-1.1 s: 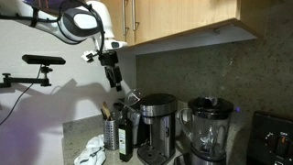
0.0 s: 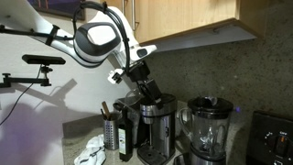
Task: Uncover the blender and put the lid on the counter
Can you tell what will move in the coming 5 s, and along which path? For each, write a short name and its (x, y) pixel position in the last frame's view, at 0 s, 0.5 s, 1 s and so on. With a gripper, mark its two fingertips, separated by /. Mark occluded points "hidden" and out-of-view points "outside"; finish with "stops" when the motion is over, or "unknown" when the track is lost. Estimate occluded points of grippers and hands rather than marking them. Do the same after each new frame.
black blender lid: (211, 106) (211, 106) (211, 106) (211, 106) (211, 106) (211, 106) (212, 106) (213, 106) (214, 103) (213, 96) (206, 94)
gripper: (161, 107)/(151, 103) (191, 106)/(177, 101) (202, 91)/(187, 89) (207, 94)/(191, 92) (207, 102)/(192, 98) (213, 103)/(198, 99) (209, 103)/(201, 101) (208, 102)/(201, 100) (210, 96)/(203, 95) (211, 88)/(203, 88) (205, 83)/(198, 84)

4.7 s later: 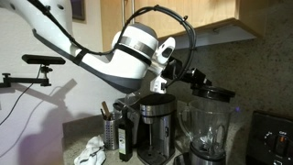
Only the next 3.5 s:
black blender lid: (213, 92) (200, 95) (185, 99) (156, 118) (124, 157) hidden hidden hidden
gripper: (209, 85)/(202, 85) (200, 83)/(194, 84) (180, 90)/(176, 90) (160, 98)/(157, 98) (151, 108)/(149, 107) (150, 116)/(146, 114) (149, 117)/(142, 114) (147, 118)/(139, 115)

